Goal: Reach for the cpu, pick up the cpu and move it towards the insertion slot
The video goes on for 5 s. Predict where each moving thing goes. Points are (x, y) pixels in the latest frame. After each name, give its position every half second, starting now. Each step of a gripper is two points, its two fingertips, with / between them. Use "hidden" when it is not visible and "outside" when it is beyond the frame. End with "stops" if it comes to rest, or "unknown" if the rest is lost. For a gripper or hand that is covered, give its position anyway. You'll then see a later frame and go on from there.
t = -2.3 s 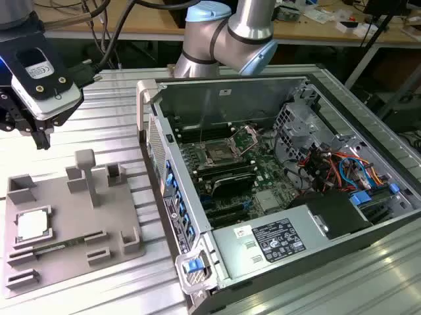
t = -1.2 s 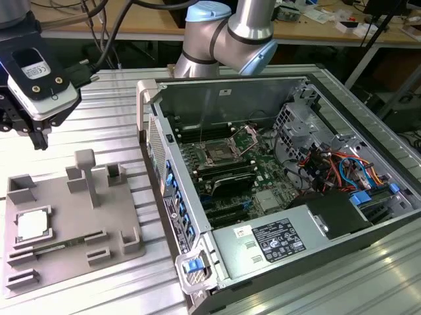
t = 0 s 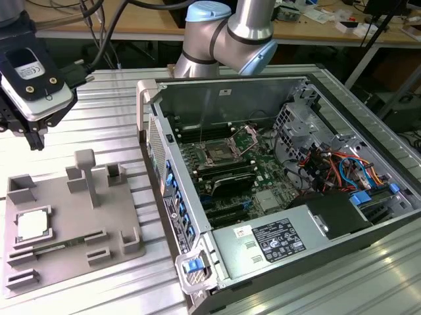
gripper: (42, 153)/(41, 153) (41, 153)/(40, 153) (40, 153)/(40, 153) (40, 153)/(39, 153) (38, 154)/(38, 154) (37, 154)/(37, 154) (36, 154)/(36, 154) (35, 154)/(35, 154) (33, 155)/(33, 155) (31, 155)/(30, 155) (29, 155)/(29, 155)

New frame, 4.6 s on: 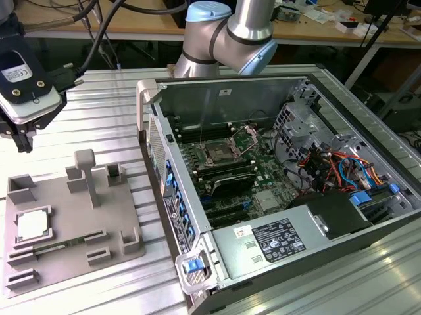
gripper: (31, 155)/(30, 155) (29, 155)/(28, 156) (26, 156)/(25, 156) (24, 156)/(23, 156) (20, 157)/(19, 157) (18, 158)/(17, 158) (16, 158)/(15, 158) (13, 159)/(13, 159) (11, 159)/(11, 159) (9, 159)/(8, 159) (6, 160)/(5, 160)

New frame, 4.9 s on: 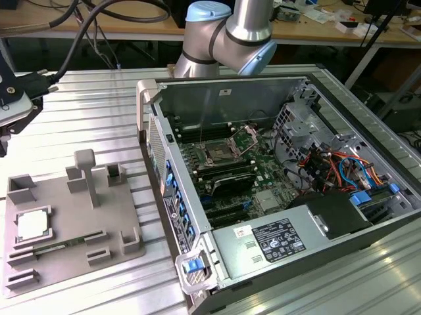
gripper: (7, 160)/(6, 160) (4, 160)/(3, 160) (2, 160)/(1, 160) outside outside outside outside outside stops

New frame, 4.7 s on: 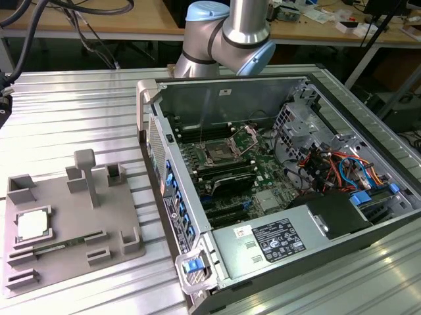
gripper: outside outside outside (3, 163)/outside (9, 165)/outside (10, 167)/outside (10, 167)/outside (11, 169)/outside stops

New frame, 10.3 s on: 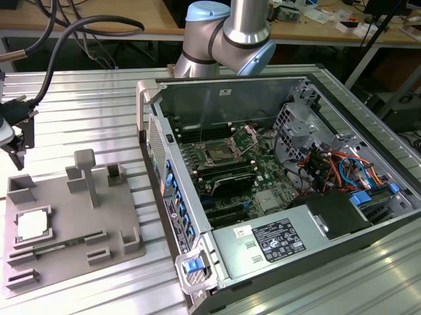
gripper: (24, 172)/outside (25, 172)/outside (26, 172)/outside (28, 172)/outside (29, 173)/outside (30, 173)/outside (31, 173)/outside (32, 173)/outside (34, 174)/outside stops

